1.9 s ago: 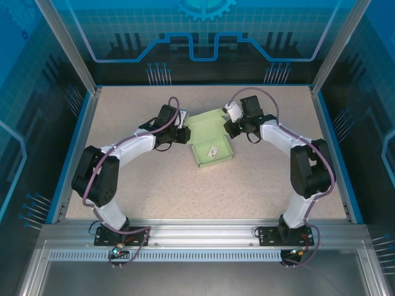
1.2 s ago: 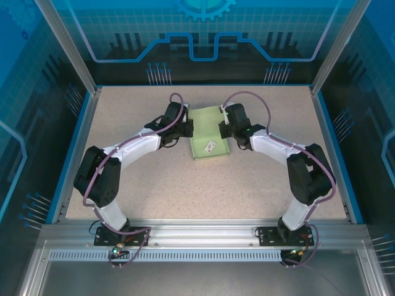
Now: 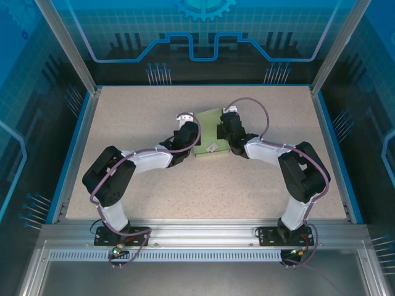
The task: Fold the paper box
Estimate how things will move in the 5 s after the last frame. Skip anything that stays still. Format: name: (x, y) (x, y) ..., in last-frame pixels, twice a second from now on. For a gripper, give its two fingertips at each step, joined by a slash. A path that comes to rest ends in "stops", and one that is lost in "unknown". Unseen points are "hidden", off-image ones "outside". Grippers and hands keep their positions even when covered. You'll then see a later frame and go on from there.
light green paper box: (210, 133) (211, 136) (211, 141) (211, 145) (210, 146) stops
robot's left gripper: (191, 129)/(191, 129) (191, 133)/(192, 133) (191, 137)/(192, 137) (191, 141)/(192, 141) (187, 141)/(192, 142) (180, 141)/(193, 142) (176, 121)/(191, 122) (193, 119)/(206, 124) (195, 128)/(207, 133) (195, 134)/(207, 139) (197, 138)/(208, 143)
robot's right gripper: (225, 124)/(225, 124) (225, 128)/(225, 128) (225, 134)/(226, 134) (225, 140)/(226, 140) (226, 142)/(226, 142) (226, 142)/(226, 142) (226, 142)/(227, 142) (226, 142)/(226, 142) (226, 142)/(227, 142) (225, 150)/(232, 149) (228, 146)/(239, 143)

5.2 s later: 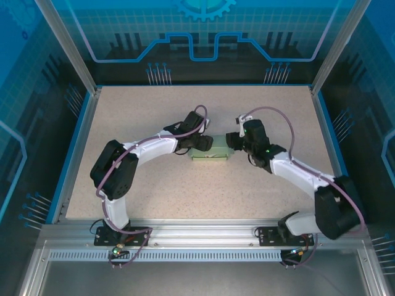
light green paper box: (209, 148) (209, 149) (209, 149) (209, 151) (209, 151) (209, 151) (209, 152) (209, 157) (209, 163) (205, 160) (202, 157)
robot's left gripper: (197, 139)/(208, 143) (192, 141)/(204, 145) (181, 140)/(194, 142) (180, 146)/(193, 148) (180, 136)/(195, 139) (184, 130)/(199, 133) (198, 131)/(212, 134) (198, 143)/(211, 146) (192, 156)/(205, 158) (186, 155)/(201, 156) (182, 152)/(197, 152)
robot's right gripper: (229, 135)/(240, 133) (222, 143)/(232, 142) (223, 144)/(231, 143) (223, 148)/(232, 146) (219, 145)/(229, 141) (221, 155)/(234, 149) (223, 167)/(237, 161) (217, 181)/(229, 174) (221, 177)/(230, 176) (217, 162)/(225, 162) (218, 160)/(227, 160)

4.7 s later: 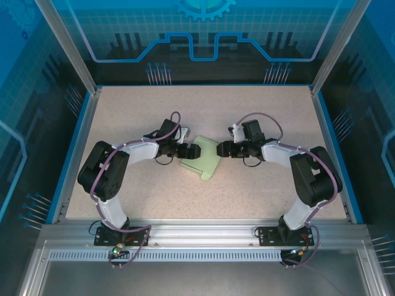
light green paper box: (202, 157) (202, 157) (203, 157) (203, 156) (204, 156) (204, 156) (205, 156) (208, 154) (210, 153) stops
robot's left gripper: (183, 153)/(198, 154) (184, 151)/(196, 151) (186, 151)/(195, 151) (188, 153)/(196, 152) (189, 153)/(196, 152) (190, 153)/(196, 152) (191, 153)/(196, 152) (195, 153)/(201, 152) (199, 151)/(206, 151) stops
robot's right gripper: (216, 151)/(225, 152) (214, 165)/(223, 165) (207, 161)/(214, 162) (207, 158)/(212, 159) (209, 158)/(215, 159) (211, 161)/(217, 162) (209, 160)/(213, 161) (211, 154)/(215, 154) (212, 155)/(217, 156) (210, 153)/(217, 153) (210, 151)/(216, 151)

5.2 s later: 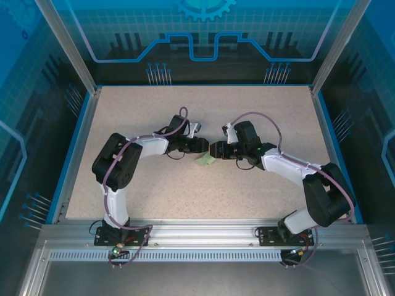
robot's left gripper: (202, 149)/(209, 149) (199, 148)/(207, 147) (193, 141)/(204, 140) (170, 154)/(184, 155) (192, 153)/(206, 164) (198, 149)/(209, 158) (201, 150)/(208, 155) (201, 151)/(206, 157) stops
robot's right gripper: (209, 150)/(216, 151) (208, 147)/(215, 147) (206, 145)/(213, 145) (204, 144)/(211, 144) (203, 143)/(209, 143) (203, 144)/(210, 143) (204, 143)/(213, 142) (231, 125)/(241, 121) (230, 139)/(236, 130) (231, 139)/(235, 133) (229, 136)/(231, 133)

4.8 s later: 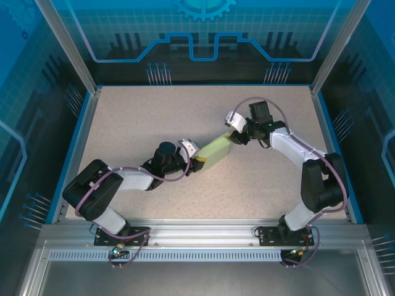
robot's left gripper: (200, 153)/(205, 159) (200, 153)/(205, 159) (200, 153)/(205, 159) (200, 153)/(205, 159) (200, 153)/(205, 159) (195, 147)/(205, 157) (187, 145)/(196, 151) (190, 149)/(195, 152) (192, 152)/(194, 153) stops
robot's right gripper: (230, 136)/(234, 129) (229, 135)/(230, 134) (229, 137)/(229, 137) (229, 138)/(229, 138) (229, 139)/(229, 139) stops

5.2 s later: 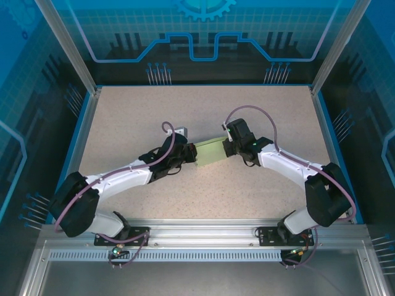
robot's left gripper: (194, 150)/(194, 150) (195, 150)/(195, 150) (195, 153)/(196, 153) (189, 153)/(199, 154) (182, 139)/(195, 138) (189, 147)/(202, 146) (192, 150)/(204, 150) (192, 150)/(205, 150) (193, 150)/(205, 150) (192, 151)/(205, 151) (188, 153)/(200, 152)
robot's right gripper: (230, 142)/(230, 142) (230, 142)/(230, 142) (231, 142)/(231, 142) (230, 143)/(230, 143) (230, 143)/(230, 143) (230, 143)/(230, 143) (229, 145)/(233, 143) (230, 147)/(239, 142) (225, 144)/(234, 141) stops

